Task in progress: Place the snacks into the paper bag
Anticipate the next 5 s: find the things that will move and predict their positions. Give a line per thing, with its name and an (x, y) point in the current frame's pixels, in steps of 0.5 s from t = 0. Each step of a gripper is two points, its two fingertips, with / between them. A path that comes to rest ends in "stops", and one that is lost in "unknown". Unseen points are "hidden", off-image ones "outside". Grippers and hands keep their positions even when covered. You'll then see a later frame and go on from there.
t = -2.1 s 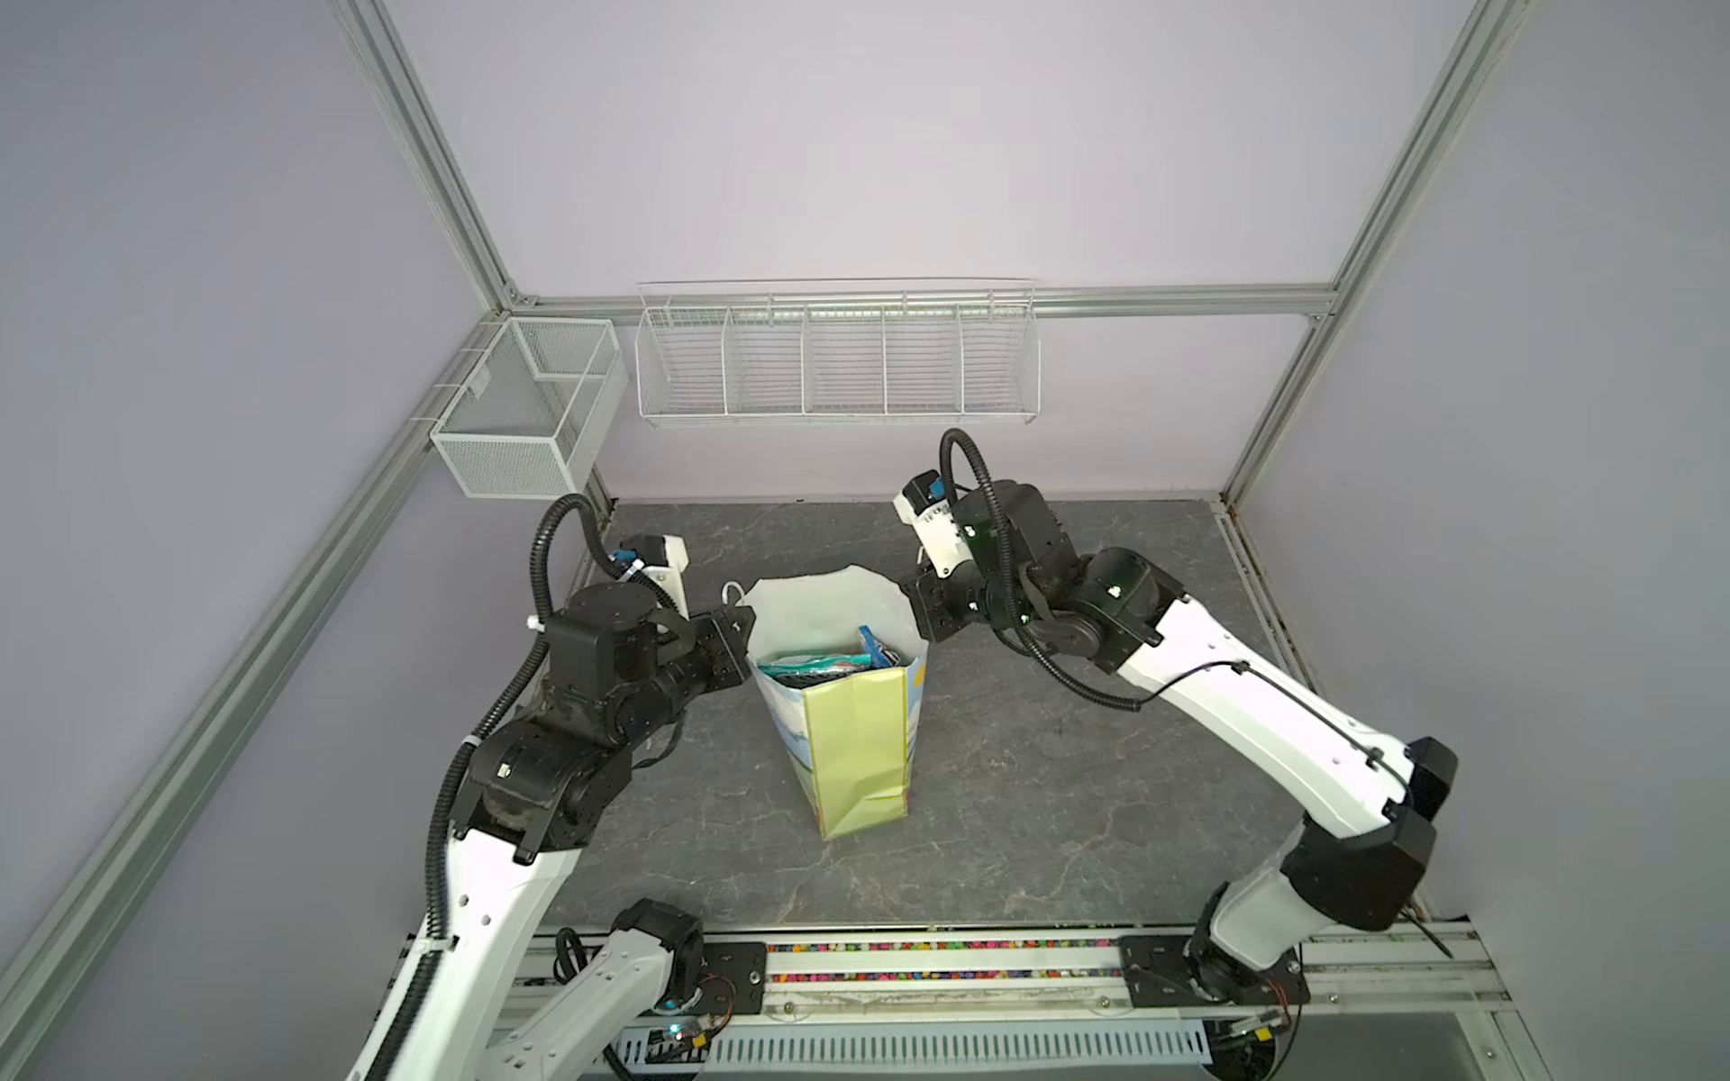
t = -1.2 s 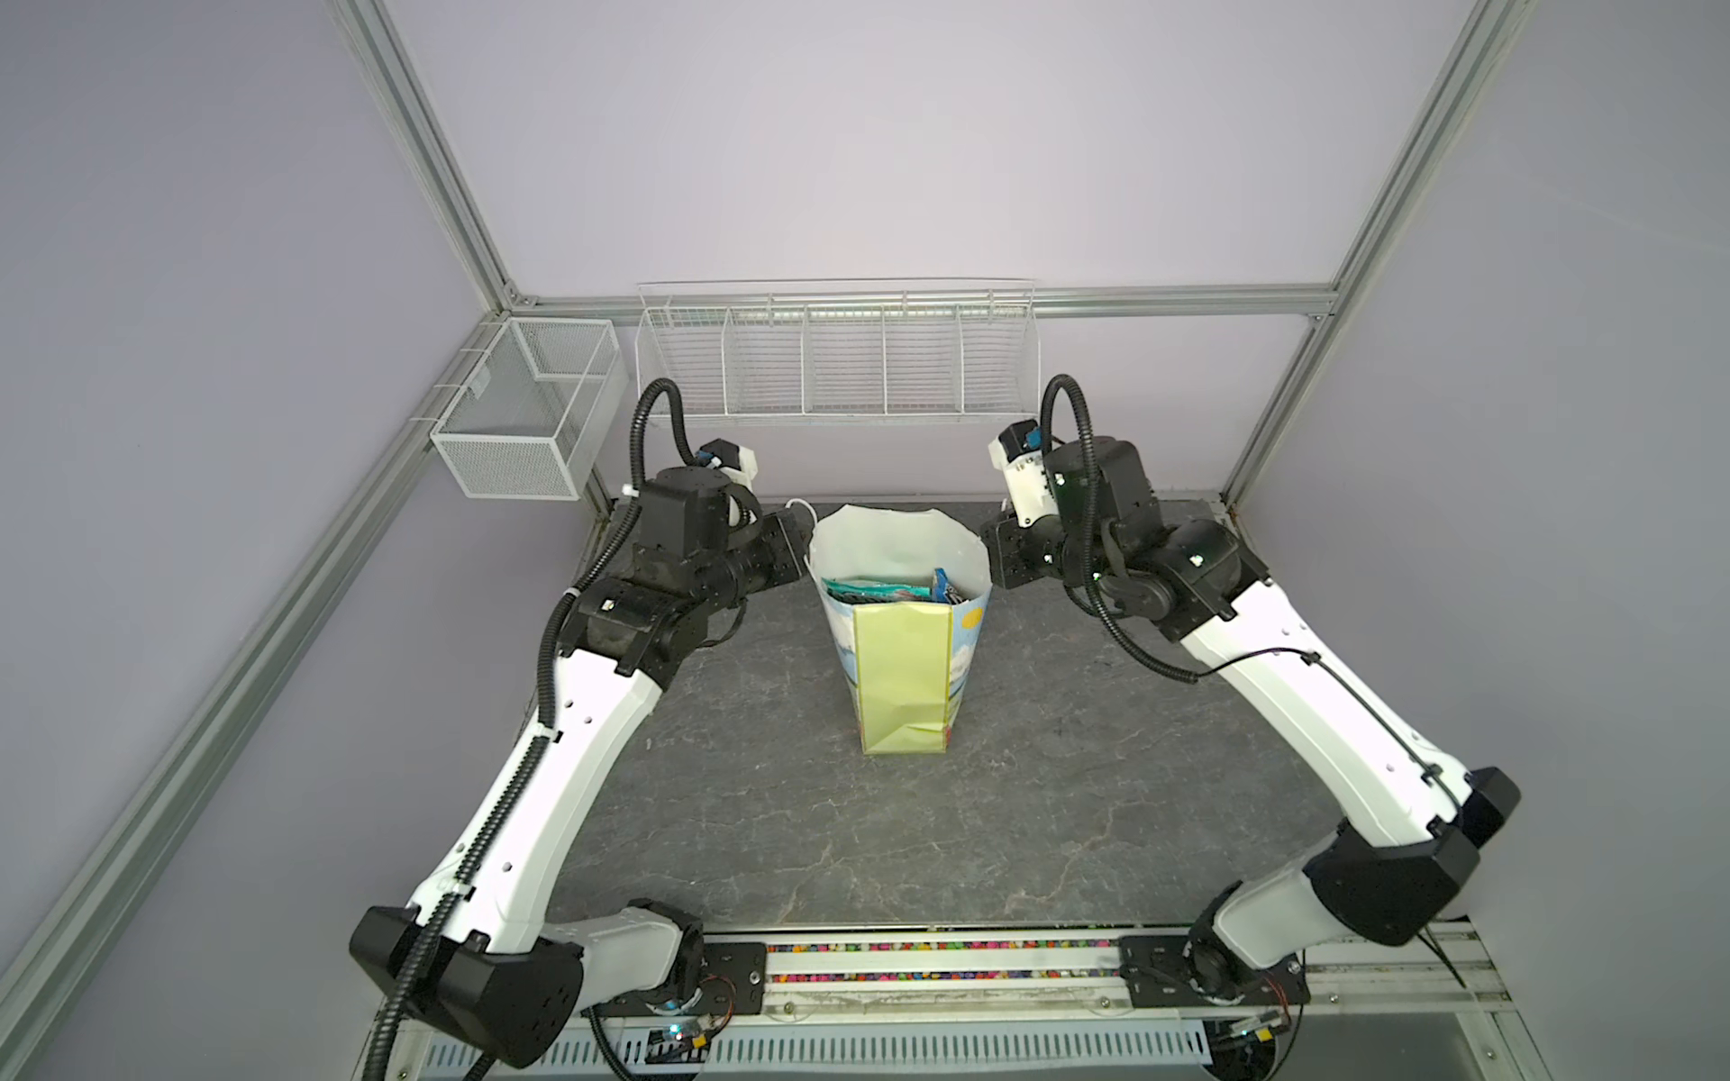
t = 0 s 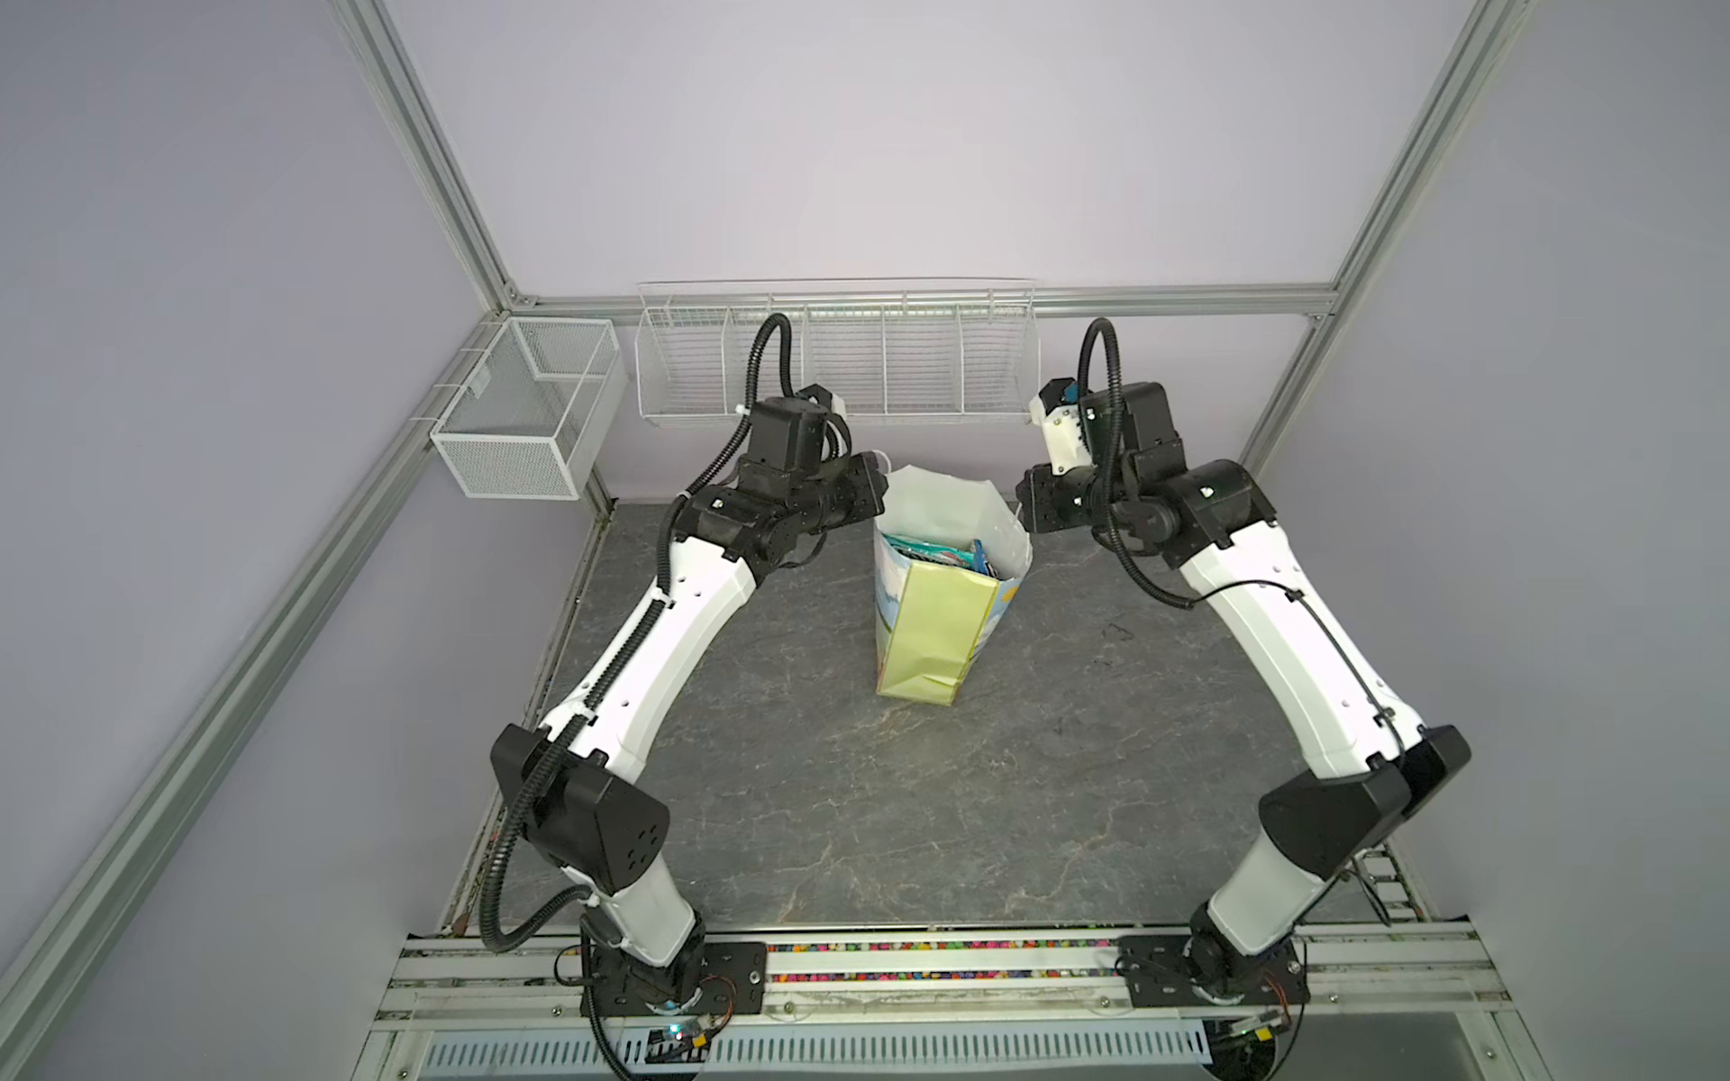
robot's left gripper: (886, 483)/(889, 482) (904, 499)/(906, 498) (892, 513)/(894, 512) (858, 517)/(899, 508) (848, 519)/(892, 510) (813, 515)/(861, 509) (742, 556)/(797, 554) (696, 601)/(755, 598) (660, 649)/(721, 643) (616, 675)/(703, 656) (609, 705)/(692, 679)
robot's right gripper: (1024, 484)/(1027, 483) (1024, 491)/(1027, 491) (1011, 507)/(1033, 504) (993, 523)/(1039, 514) (1004, 532)/(1063, 523) (1025, 543)/(1087, 534) (1075, 562)/(1143, 555) (1111, 613)/(1182, 607) (1127, 666)/(1199, 662) (1146, 695)/(1218, 696) (1157, 717)/(1228, 723)

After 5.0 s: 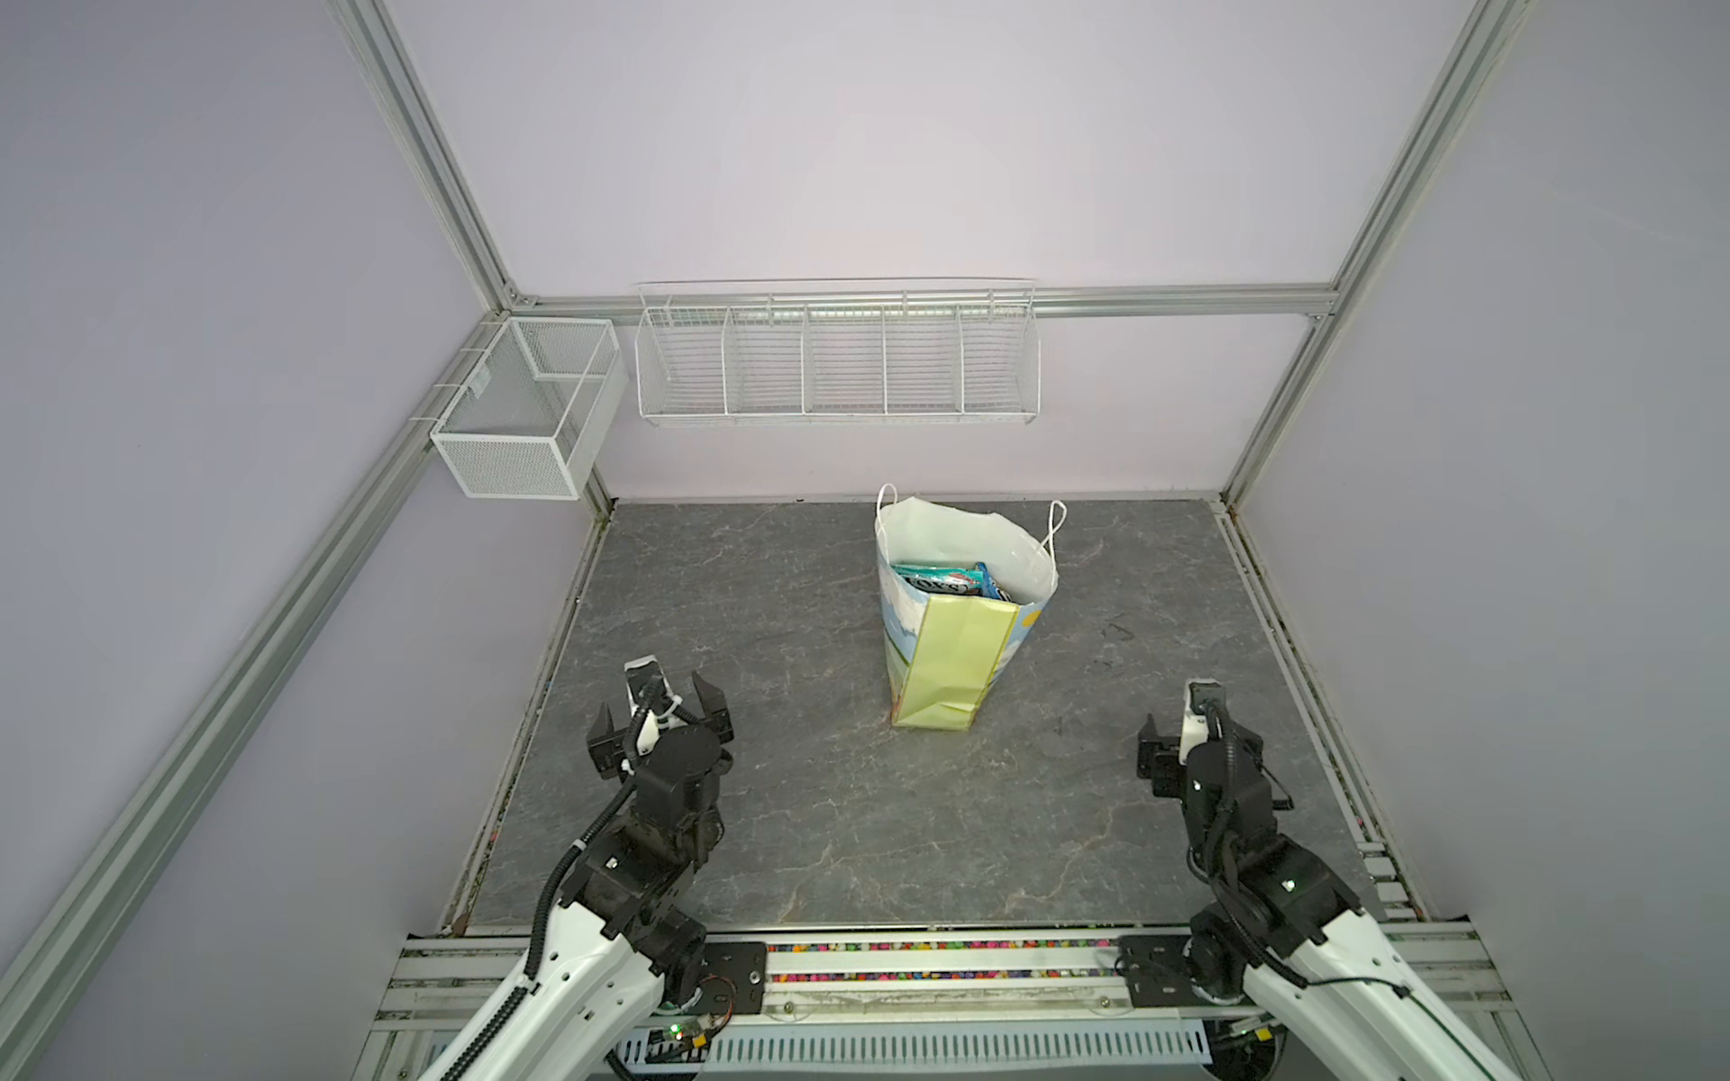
robot's left gripper: (609, 705)/(692, 679) (617, 727)/(696, 701) (617, 727)/(696, 698) (611, 731)/(689, 699) (597, 734)/(673, 695) (598, 732)/(673, 693) (591, 729)/(664, 686) (589, 725)/(660, 682) (593, 719)/(664, 677) (609, 706)/(680, 670) (640, 686)/(711, 665)
robot's right gripper: (1157, 717)/(1228, 723) (1155, 716)/(1225, 725) (1161, 704)/(1231, 717) (1169, 700)/(1239, 716) (1183, 694)/(1252, 717) (1178, 685)/(1246, 706) (1162, 675)/(1229, 691) (1166, 667)/(1232, 686) (1162, 662)/(1227, 679) (1146, 653)/(1211, 664) (1148, 639)/(1213, 650)

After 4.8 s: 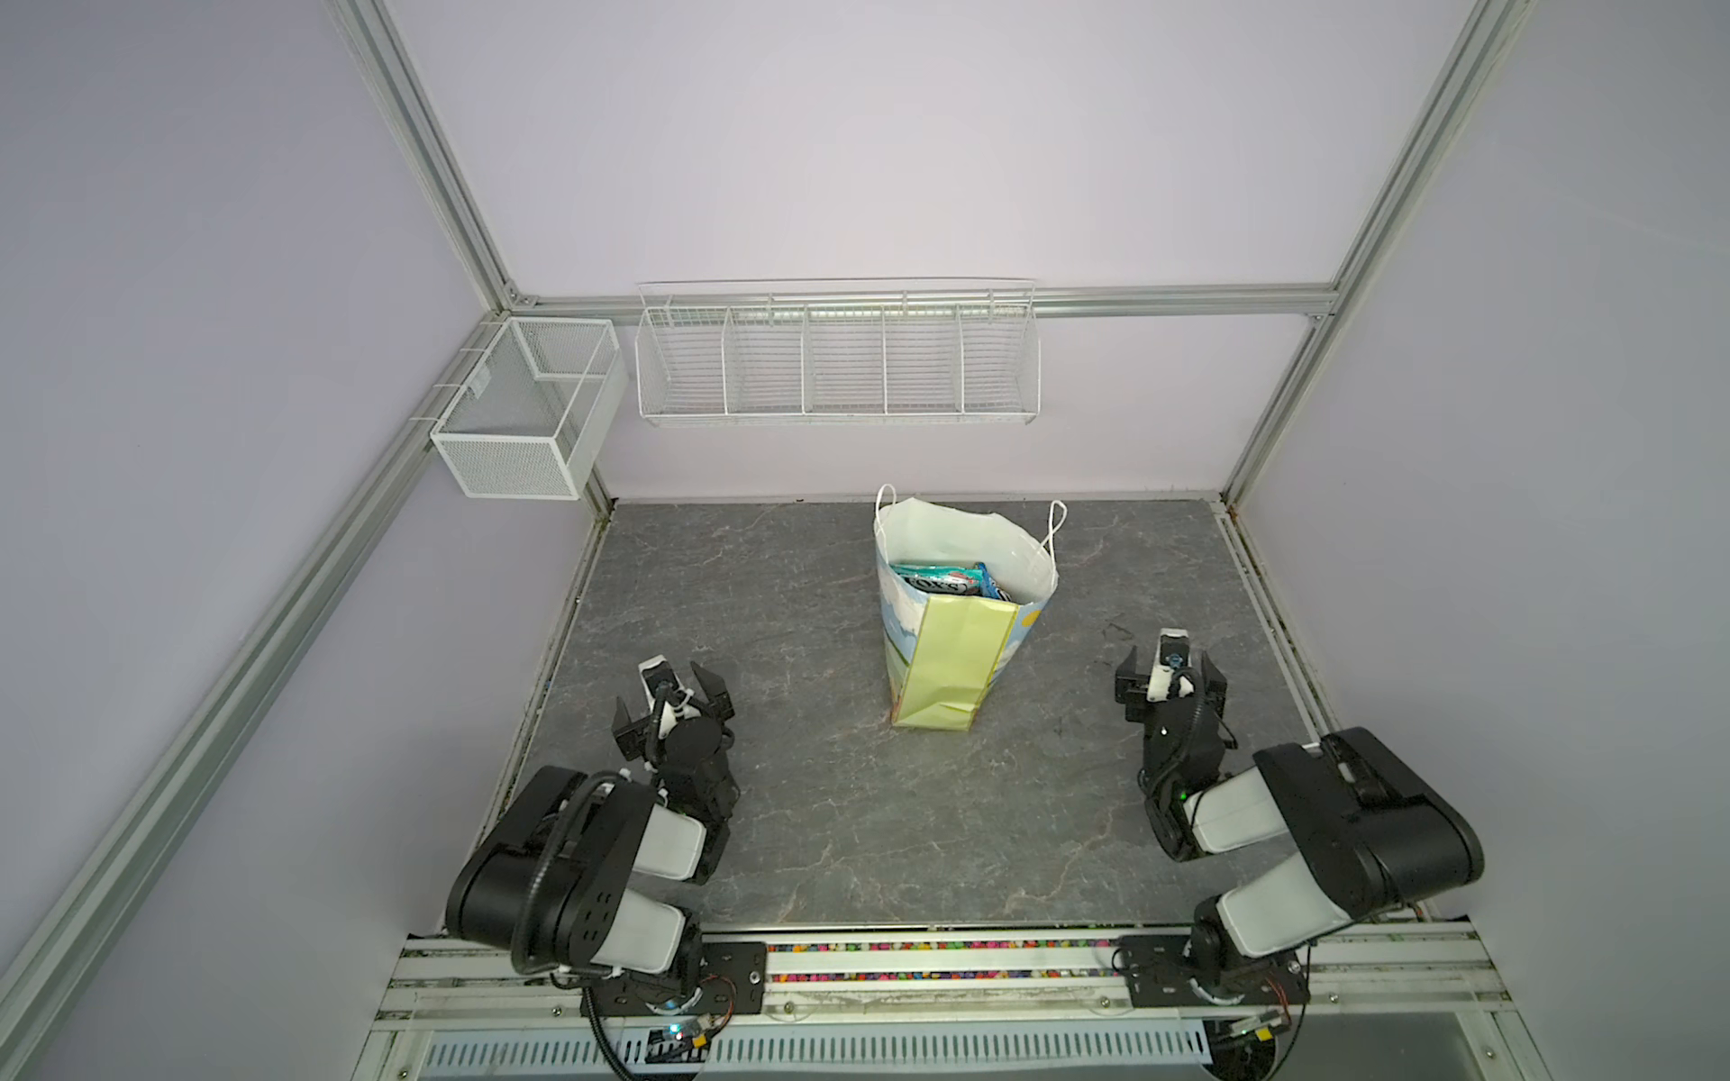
robot's left gripper: (623, 697)/(693, 668) (656, 675)/(728, 663) (649, 663)/(719, 648) (636, 644)/(704, 625) (644, 647)/(712, 630) stops

